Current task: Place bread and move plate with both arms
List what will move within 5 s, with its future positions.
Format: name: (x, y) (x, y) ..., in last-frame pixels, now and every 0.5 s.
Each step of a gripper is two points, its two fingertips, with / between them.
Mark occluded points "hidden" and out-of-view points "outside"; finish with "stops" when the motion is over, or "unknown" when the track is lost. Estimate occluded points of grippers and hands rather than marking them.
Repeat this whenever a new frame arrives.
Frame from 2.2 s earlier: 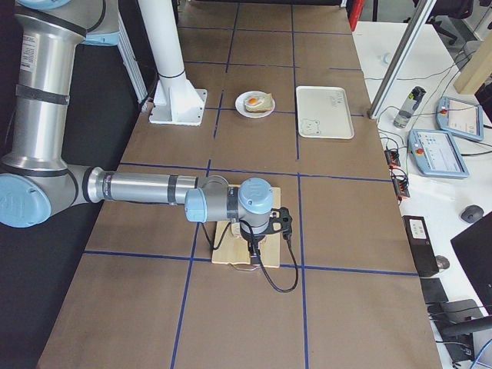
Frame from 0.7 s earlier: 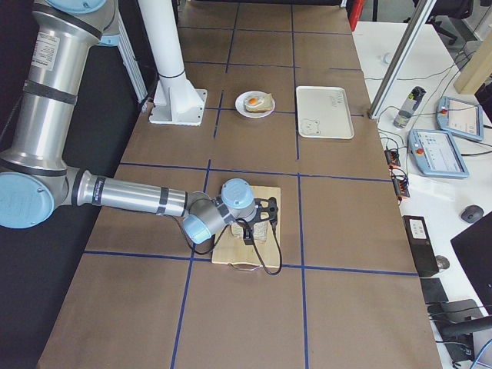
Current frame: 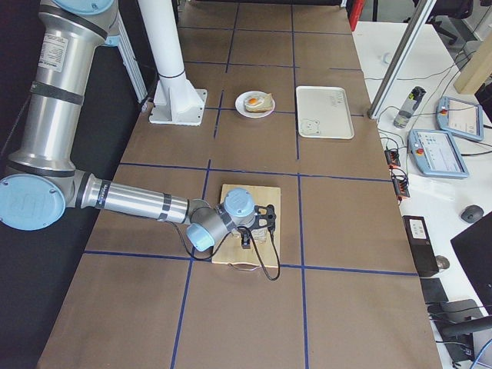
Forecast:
plain bread slice: (250, 231) (250, 231) (250, 231) (250, 231) (250, 227) (252, 216) (261, 190) (280, 145) (282, 105) (274, 95) (267, 93)
robot's right gripper: (248, 222)/(248, 242) (248, 226)/(248, 245) (247, 226)/(247, 241) (246, 232)/(246, 239) (245, 238)/(245, 239) (246, 227)/(246, 228) (255, 200)/(255, 201) (274, 149)/(274, 149) (275, 104)/(275, 105) (266, 94)/(266, 95) (261, 94)/(261, 95)

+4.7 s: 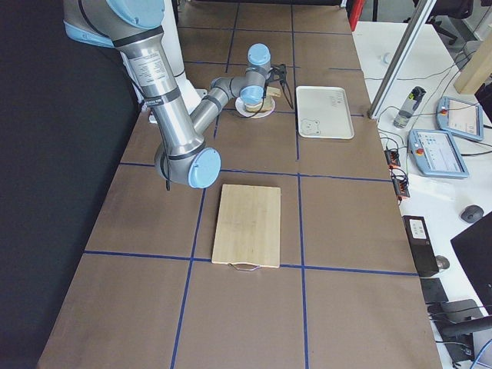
plain bread slice: (270, 91) (264, 93) (259, 95) stops
robot's left gripper: outside outside outside outside outside outside outside outside outside (284, 15)/(281, 19) (274, 39)/(273, 41)
robot's right gripper: (264, 93)/(264, 93) (259, 95)/(259, 96) (254, 98)/(254, 99) (254, 100)/(254, 101) (255, 103)/(255, 103) (256, 106)/(256, 106) (260, 99)/(260, 111) (278, 109)/(278, 125) (291, 131)/(296, 147) (273, 174)/(283, 194) (240, 217)/(249, 242)

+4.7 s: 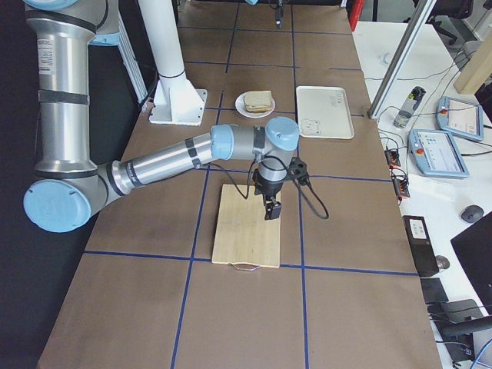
robot's left gripper: (279, 27)/(277, 31) (272, 45)/(272, 45) (268, 66)/(271, 63) (258, 86)/(260, 80) (254, 92)/(256, 88) (255, 96)/(256, 93) (255, 96)/(256, 95) (254, 97)/(255, 96) (253, 98)/(254, 97) (253, 97)/(253, 97) (254, 91)/(254, 91)
robot's right gripper: (258, 196)/(267, 219) (233, 226)/(240, 251) stops

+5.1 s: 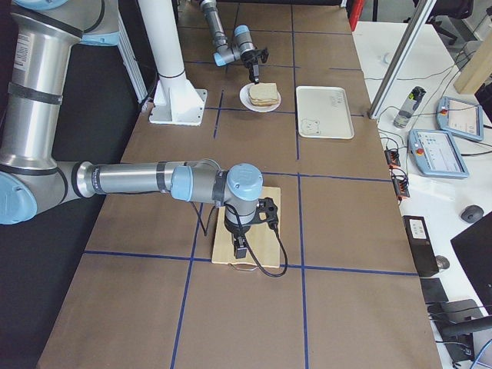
plain bread slice: (264, 91) (289, 91) (314, 91) (327, 94) (326, 100) stops
round white plate: (260, 97) (285, 97) (311, 98) (323, 101) (323, 106) stops
bread slice with fried egg: (264, 96) (289, 96) (314, 96) (326, 99) (325, 104) stops
robot's left gripper: (257, 89)/(257, 89) (281, 83)/(281, 82) (305, 85)/(305, 85) (315, 93)/(315, 93) (313, 98)/(314, 98) (310, 100)/(314, 96) (310, 84)/(317, 82) (305, 56)/(308, 62) (299, 21)/(295, 31) outside/(283, 3) outside

